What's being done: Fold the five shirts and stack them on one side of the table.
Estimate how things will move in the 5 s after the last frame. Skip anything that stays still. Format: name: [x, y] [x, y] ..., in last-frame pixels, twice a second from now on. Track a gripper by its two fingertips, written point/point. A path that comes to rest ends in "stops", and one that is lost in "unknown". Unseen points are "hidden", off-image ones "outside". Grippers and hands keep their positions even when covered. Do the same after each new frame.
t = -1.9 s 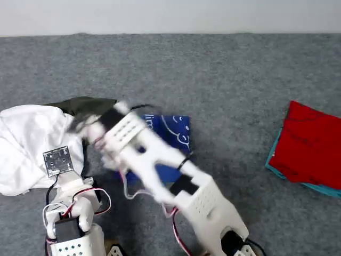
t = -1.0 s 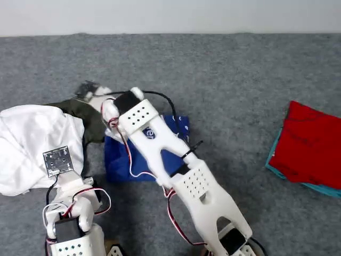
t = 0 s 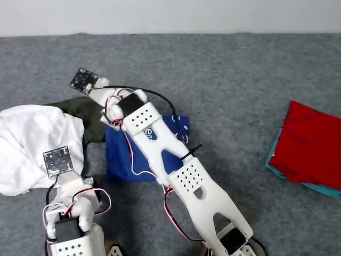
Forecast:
blue printed T-shirt: [148, 148] [148, 148] [149, 148] [150, 148] [147, 148] [147, 148] [148, 148] [148, 148] [148, 148] [148, 149] [155, 151]
right gripper: [111, 121]/[115, 117] [153, 115]/[158, 112] [184, 116]/[188, 113] [156, 119]/[160, 116] [123, 124]/[127, 121] [121, 128]/[126, 125] [125, 128]/[129, 124] [126, 125]/[130, 122] [158, 144]/[163, 140] [170, 165]/[178, 160] [183, 170]/[188, 166]

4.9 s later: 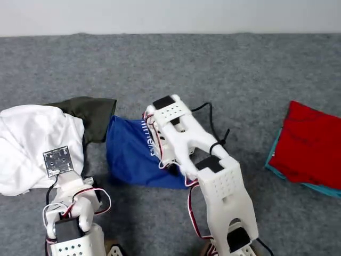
blue printed T-shirt: [148, 152] [184, 149] [190, 126] [189, 127] [189, 127] [189, 127] [187, 127] [187, 127] [187, 127] [189, 125] [210, 119]
right gripper: [174, 173]/[179, 169] [220, 161]/[223, 157] [224, 116]/[225, 111] [211, 96]/[217, 91] [172, 122]/[177, 117] [148, 147]/[153, 143] [150, 127]/[157, 124] [178, 112]/[192, 115] [191, 120]/[210, 129] [195, 123]/[210, 129] [220, 116]/[226, 117]

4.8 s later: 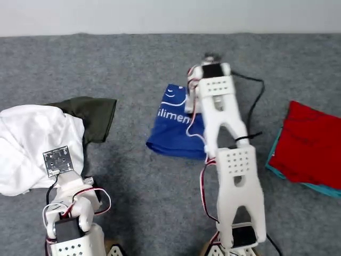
blue printed T-shirt: [189, 123] [240, 115] [291, 107] [302, 133] [312, 140] [317, 142] [318, 142] [316, 143] [317, 144] stops
right gripper: [199, 121]/[206, 122] [250, 110]/[256, 111] [302, 99]/[307, 100] [318, 123]/[322, 124] [328, 134]/[333, 137] [334, 137]/[339, 144] [315, 134]/[330, 141] [294, 148]/[303, 152] [316, 159]/[322, 163] outside [309, 156]/[314, 158]

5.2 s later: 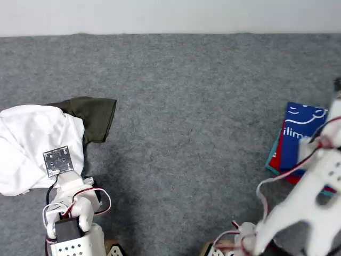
white printed T-shirt: [36, 148] [36, 148] [36, 148] [36, 148] [37, 148] [41, 147] [58, 141] [76, 134] [92, 144] [99, 148] [99, 148]
left gripper: [96, 202]/[92, 203] [96, 202]/[92, 203] [88, 161]/[83, 161] [86, 152]/[77, 151] [88, 164]/[72, 163] [96, 169]/[76, 168] [127, 147]/[115, 146] [159, 125]/[154, 124] [182, 145]/[177, 142] [163, 167]/[151, 157] [120, 190]/[103, 175]
right gripper: [309, 156]/[314, 158] [290, 182]/[296, 185] [274, 186]/[279, 188] [267, 187]/[272, 189] stops

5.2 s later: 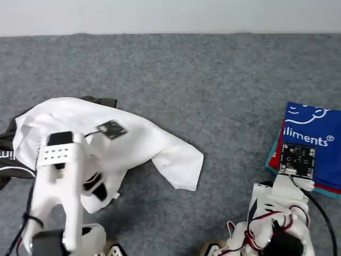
white printed T-shirt: [99, 148] [99, 148] [99, 148] [99, 148] [99, 149] [99, 148] [99, 145] [99, 142] [99, 142] [99, 142] [100, 137]
left gripper: [103, 199]/[86, 184] [75, 203]/[58, 187] [107, 217]/[88, 196] [110, 212]/[90, 194] [109, 220]/[91, 202] [104, 207]/[95, 200] [95, 187]/[91, 184] [91, 174]/[86, 171] [91, 174]/[86, 171] [91, 174]/[86, 171] [81, 162]/[76, 159]
right gripper: [265, 187]/[271, 188] [265, 187]/[271, 188] [265, 187]/[271, 188] [265, 187]/[271, 188] [265, 187]/[271, 188] [263, 186]/[269, 187] [248, 181]/[253, 180] [209, 175]/[219, 170] [181, 181]/[197, 168] [181, 186]/[195, 175] [190, 156]/[196, 151]

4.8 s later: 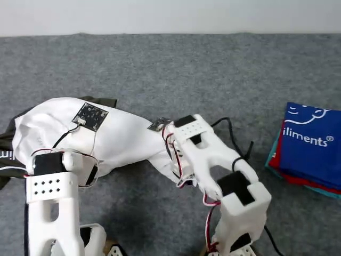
white printed T-shirt: [99, 142] [103, 130] [145, 102] [153, 95] [184, 149] [172, 145] [169, 138] [169, 129] [164, 136] stops
left gripper: [91, 174]/[86, 171] [67, 144]/[62, 141] [33, 75]/[28, 74] [5, 68]/[0, 68] [6, 98]/[13, 108] [37, 100]/[40, 101] [83, 86]/[80, 84] [93, 60]/[88, 58] [97, 62]/[93, 60] [101, 88]/[96, 85] [102, 82]/[84, 79]
right gripper: [186, 182]/[193, 177] [195, 115]/[200, 112] [240, 54]/[247, 50] [298, 35]/[313, 19] [327, 121]/[339, 113] [296, 72]/[305, 60] [256, 59]/[262, 56] [259, 41]/[264, 35] [258, 42]/[265, 35] [241, 101]/[248, 94] [237, 117]/[250, 107]

